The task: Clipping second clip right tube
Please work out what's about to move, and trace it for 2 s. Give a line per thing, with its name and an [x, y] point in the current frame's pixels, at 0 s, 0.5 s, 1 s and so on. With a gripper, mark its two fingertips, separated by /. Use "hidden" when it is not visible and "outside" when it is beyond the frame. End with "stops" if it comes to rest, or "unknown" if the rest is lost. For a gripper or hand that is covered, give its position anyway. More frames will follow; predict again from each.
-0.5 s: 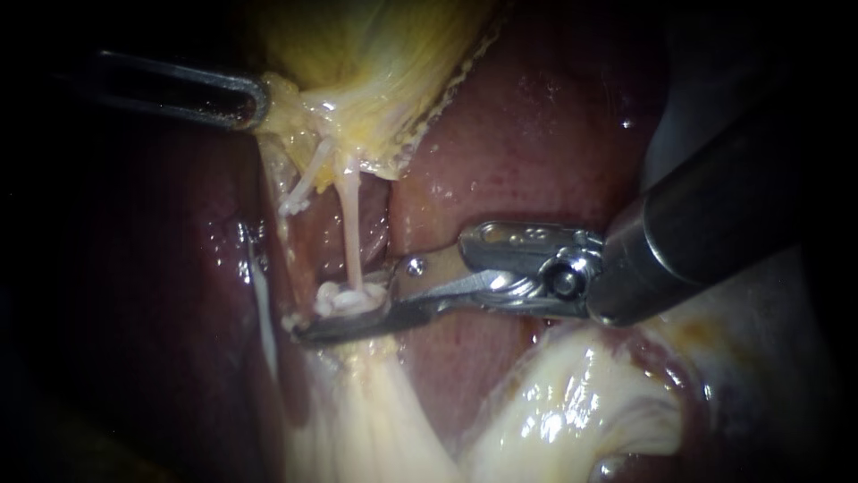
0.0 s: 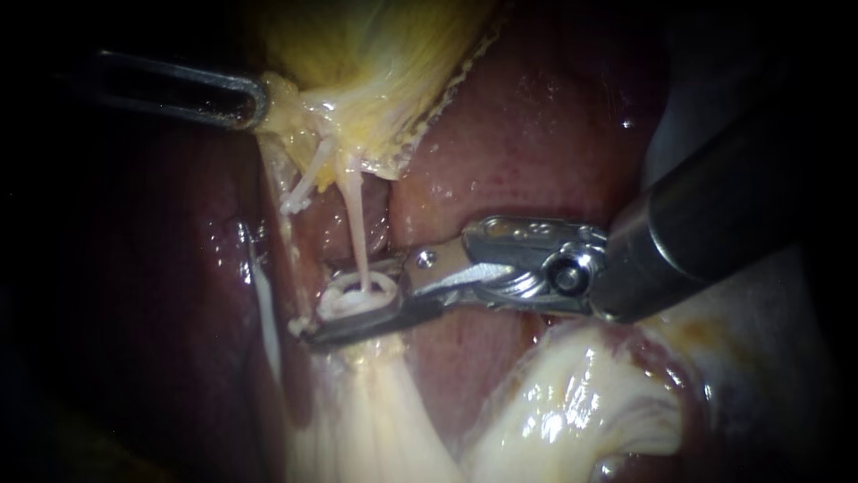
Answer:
white surgical clip: [359, 295] [393, 272] [365, 301] [359, 319] [355, 325]
right gripper: [306, 342]/[326, 271] [338, 319]/[347, 251] [314, 348]/[322, 284] [307, 357]/[309, 314] [295, 347]/[298, 327]

